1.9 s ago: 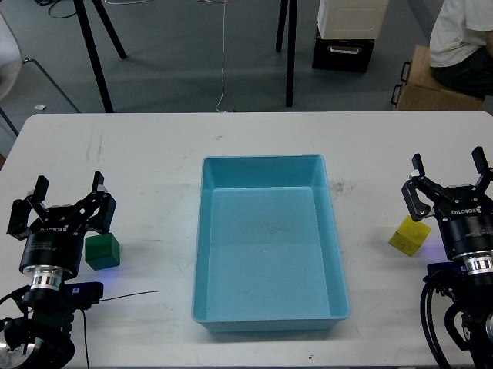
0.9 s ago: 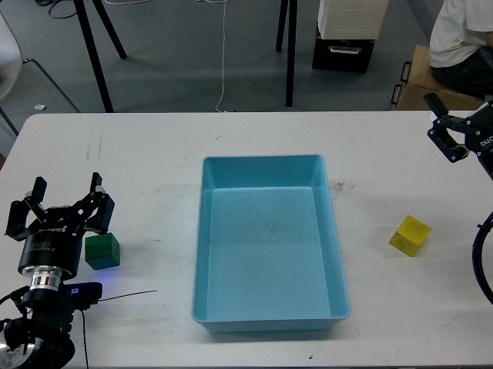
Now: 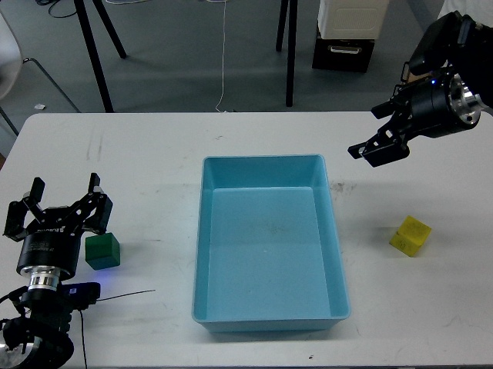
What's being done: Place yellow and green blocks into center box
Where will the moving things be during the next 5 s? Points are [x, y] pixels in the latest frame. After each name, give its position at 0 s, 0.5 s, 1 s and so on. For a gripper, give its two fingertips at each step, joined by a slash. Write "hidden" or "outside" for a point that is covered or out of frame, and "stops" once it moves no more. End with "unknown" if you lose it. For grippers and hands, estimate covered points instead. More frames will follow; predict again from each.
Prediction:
yellow block: [410, 236] [410, 236] [410, 236] [410, 236] [407, 234] [347, 147] [267, 196] [253, 240] [250, 247] stops
left gripper: [39, 179]/[95, 175] [39, 178]/[94, 173] [38, 180]/[94, 175] [38, 181]/[93, 177] [38, 183]/[93, 178] [37, 183]/[93, 178] [34, 182]/[90, 176] [25, 172]/[82, 169] [4, 143]/[57, 145] [4, 121]/[37, 123] [10, 110]/[44, 112]
right gripper: [350, 151]/[373, 112] [405, 229]/[422, 191] [400, 239]/[418, 203] [393, 248]/[411, 214] [389, 243]/[407, 216] [329, 159]/[348, 128] [255, 211]/[264, 181] [245, 246]/[247, 209] [239, 206]/[247, 162] [248, 134]/[257, 111] [298, 60]/[297, 73]

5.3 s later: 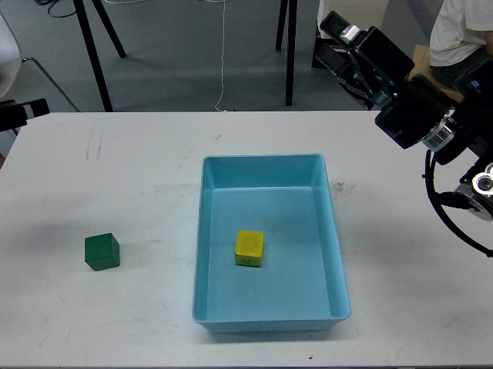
green block: [102, 251] [102, 251] [106, 249] [109, 247] [110, 248] [113, 246] [107, 213] [108, 155] [178, 171] [248, 188] [280, 213]
left gripper: [14, 105]/[48, 106] [62, 182]/[90, 209] [90, 230]/[112, 267] [95, 234]/[118, 267] [101, 233]/[123, 265] [106, 231]/[126, 258] [95, 204]/[114, 225] [93, 145]/[116, 168] [165, 159]/[184, 185] [236, 173]/[252, 202] [265, 180]/[278, 215]
right gripper: [325, 18]/[319, 52] [420, 81]/[403, 112] [464, 118]/[443, 148] [463, 122]/[441, 152] [461, 125]/[439, 155] [461, 129]/[438, 159] [461, 130]/[438, 160] outside outside outside outside

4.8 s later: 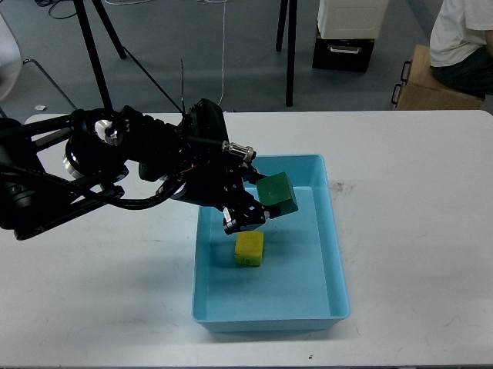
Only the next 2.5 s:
yellow block: [250, 248] [240, 249] stops
green block: [277, 194] [287, 255] [307, 255] stops
left gripper: [267, 179]/[280, 210] [262, 181]/[274, 225] [244, 61]/[271, 76] [181, 28]/[175, 2] [150, 105]/[114, 72] [146, 142]/[91, 121]
right gripper: outside outside outside outside [491, 108]/[486, 122] [491, 129]/[452, 133]

